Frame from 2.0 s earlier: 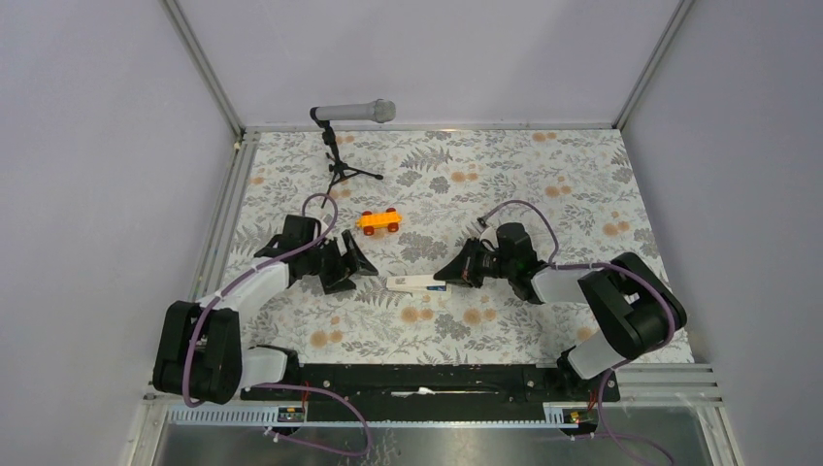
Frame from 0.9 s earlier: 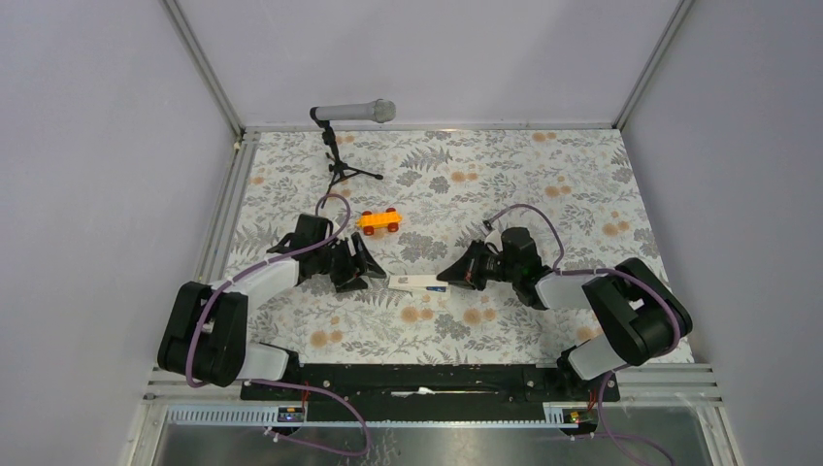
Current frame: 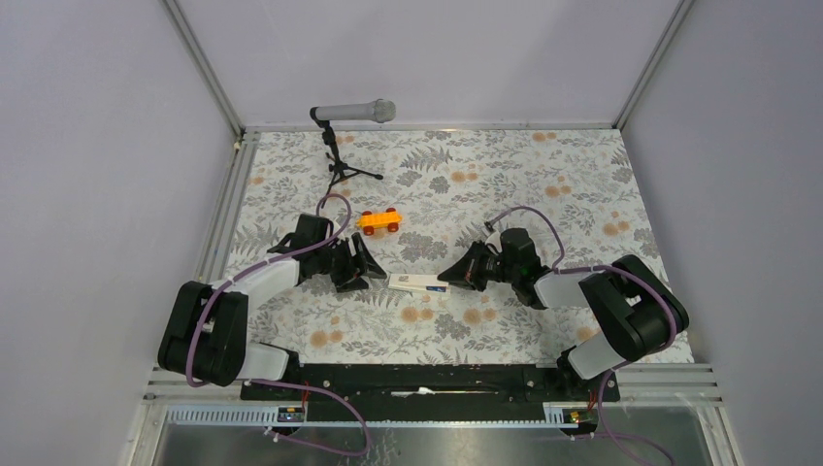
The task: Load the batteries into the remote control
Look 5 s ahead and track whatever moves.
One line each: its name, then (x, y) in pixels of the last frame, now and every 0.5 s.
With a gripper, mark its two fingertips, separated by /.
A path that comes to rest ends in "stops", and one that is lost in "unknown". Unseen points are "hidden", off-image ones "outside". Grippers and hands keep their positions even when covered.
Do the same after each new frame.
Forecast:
robot's left gripper: (369, 285)/(385, 275) (371, 288)/(387, 277) (380, 282)/(396, 274) (384, 281)/(397, 277) (387, 284)/(404, 278) (386, 290)/(400, 285) (387, 285)/(401, 279) (388, 285)/(400, 282) (392, 286)/(403, 282) stops
robot's right gripper: (439, 277)/(439, 277) (442, 280)/(442, 280) (443, 281)/(443, 281) (444, 281)/(444, 281) (444, 281)/(444, 281) (445, 281)/(445, 281) (445, 282)/(445, 282) (445, 282)/(445, 282) (451, 277)/(460, 283) (458, 287)/(465, 290) (455, 286)/(457, 287)

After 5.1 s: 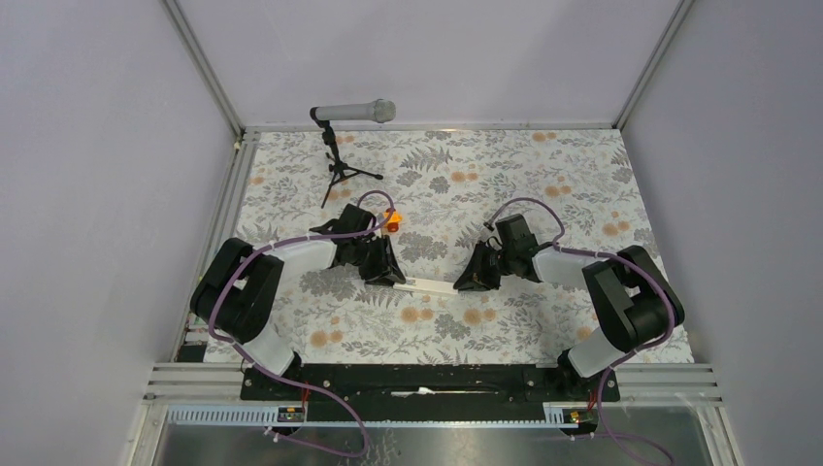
robot's right gripper: (455, 286)/(456, 287) (452, 287)/(454, 288) (447, 286)/(451, 288) (439, 284)/(451, 288) (434, 285)/(452, 289) (439, 281)/(453, 286) (444, 277)/(454, 280) (441, 286)/(453, 289) (442, 294)/(454, 296) (452, 304)/(465, 309) (452, 291)/(462, 298)

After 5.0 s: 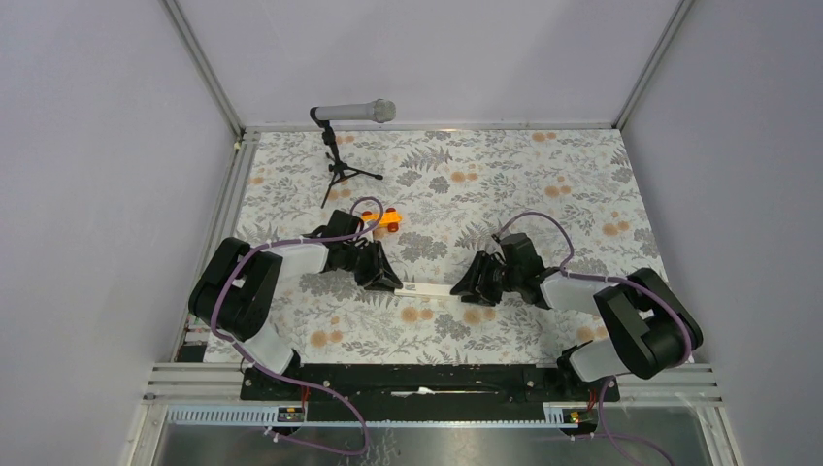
robot's left gripper: (397, 289)/(401, 286) (397, 289)/(401, 287) (399, 289)/(403, 287) (399, 291)/(403, 288) (397, 293)/(405, 289) (396, 298)/(403, 293) (398, 308)/(406, 304) (394, 301)/(401, 298) (361, 267)/(393, 257) (304, 240)/(339, 226) (287, 243)/(323, 228)
robot's right gripper: (452, 291)/(462, 298) (459, 288)/(459, 288) (453, 289)/(459, 293) (449, 289)/(458, 294) (453, 286)/(454, 286) (442, 274)/(447, 275) (441, 276)/(448, 277) (440, 286)/(454, 287) (427, 276)/(454, 269) (425, 309)/(443, 292) (432, 308)/(439, 301)

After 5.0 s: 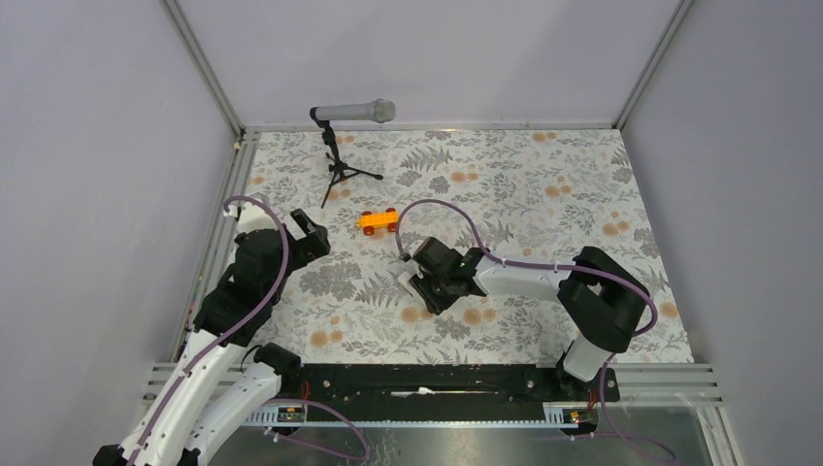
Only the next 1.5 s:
white remote control: (423, 291) hidden (467, 267) (466, 265)
robot's left gripper: (287, 243)/(323, 228) (280, 245)/(316, 229) (263, 247)/(301, 231) (210, 249)/(252, 233)
robot's right gripper: (432, 308)/(439, 302) (445, 290)/(456, 287) (450, 276)/(483, 271) (583, 211)/(623, 222)

